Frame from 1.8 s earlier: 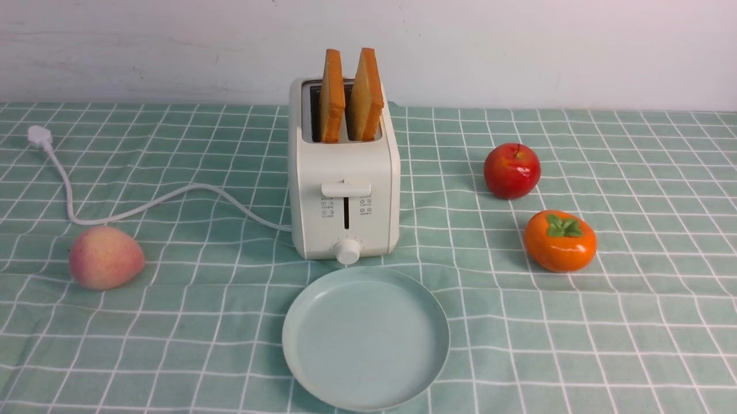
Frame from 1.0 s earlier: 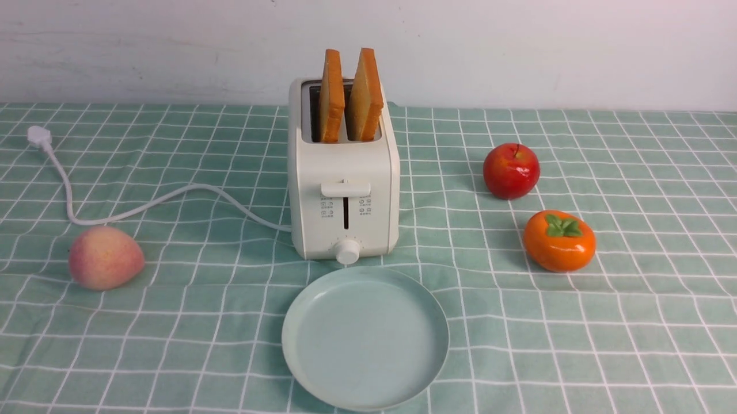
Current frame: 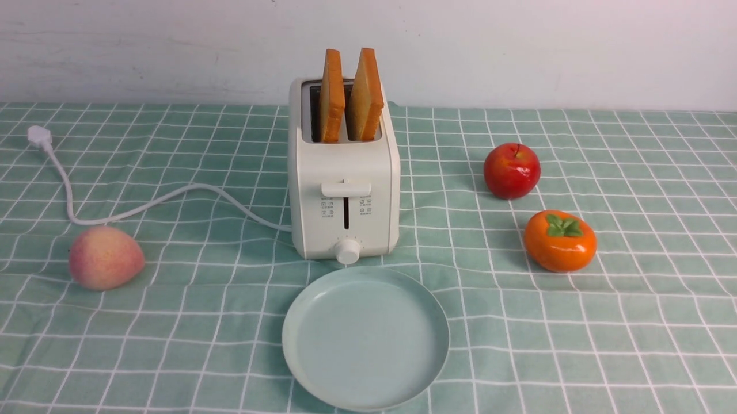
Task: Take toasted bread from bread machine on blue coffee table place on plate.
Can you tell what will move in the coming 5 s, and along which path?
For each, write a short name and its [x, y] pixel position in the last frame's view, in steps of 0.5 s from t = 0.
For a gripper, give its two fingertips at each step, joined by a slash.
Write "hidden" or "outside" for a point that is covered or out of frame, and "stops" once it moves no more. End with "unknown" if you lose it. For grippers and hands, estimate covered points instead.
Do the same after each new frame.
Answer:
toasted bread slice: [366, 99] [366, 99] [366, 99] [366, 99] [366, 99] [366, 99] [366, 99] [366, 99] [366, 99] [403, 22] [556, 71]
robot's left gripper: outside outside outside outside outside outside [27, 374]/[62, 360] [94, 358]/[125, 348] [95, 354]/[126, 344] stops
robot's right gripper: outside outside outside outside outside outside [621, 156]/[648, 162] [404, 72]/[438, 77] [354, 100]/[387, 100] [401, 2]/[410, 4] [573, 46]/[584, 47]

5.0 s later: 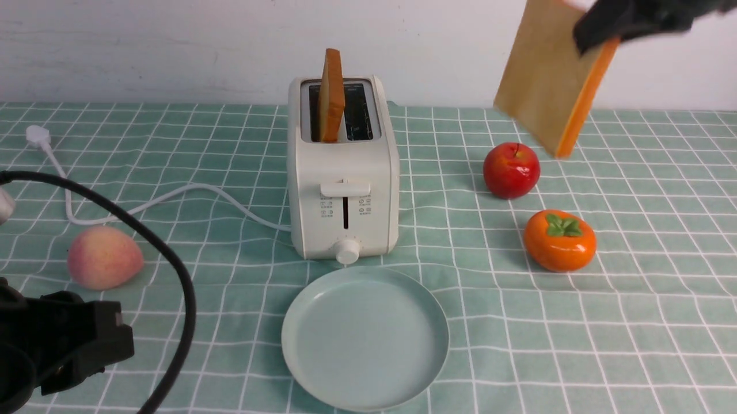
toasted bread slice: [556, 71] [474, 186] [392, 300] [375, 323] [375, 323] [375, 323] [375, 323] [375, 323] [375, 331] [375, 342] [375, 342]
toasted bread slice: [333, 99] [333, 99] [333, 99] [333, 99] [333, 99] [329, 99] [224, 66] [259, 143] [410, 300] [413, 322] [411, 332]
light blue plate: [366, 338] [366, 338] [366, 338] [366, 338] [366, 338] [366, 338] [366, 338] [366, 338] [369, 345] [373, 354] [373, 354]
robot's left gripper: [96, 352]/[127, 342] [106, 352]/[136, 342] [105, 358]/[135, 347] [202, 261]/[227, 249] [278, 94]/[323, 85] [308, 108]/[346, 107] [264, 7]/[276, 7] [249, 159]/[263, 161] [390, 303]/[400, 300] [365, 279]/[402, 274] [148, 256]/[208, 252]
robot's right gripper: [573, 46]/[584, 47] [373, 282]/[381, 286] [393, 252]/[434, 265] [559, 166]/[589, 181] [570, 288]/[600, 286] [570, 297]/[600, 295] [572, 301]/[602, 297] [573, 298]/[603, 293] [573, 299]/[603, 294] [576, 314]/[605, 307] [571, 271]/[601, 268]

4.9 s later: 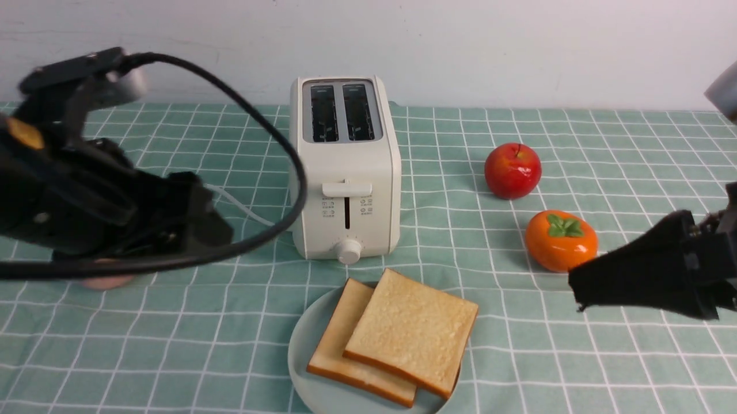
robot's left gripper: [166, 247]/[228, 243] [197, 305]/[198, 305] outside outside outside outside outside outside outside outside outside
robot's right gripper: [572, 287]/[601, 283] [648, 254]/[649, 254] outside outside outside outside outside outside outside outside outside

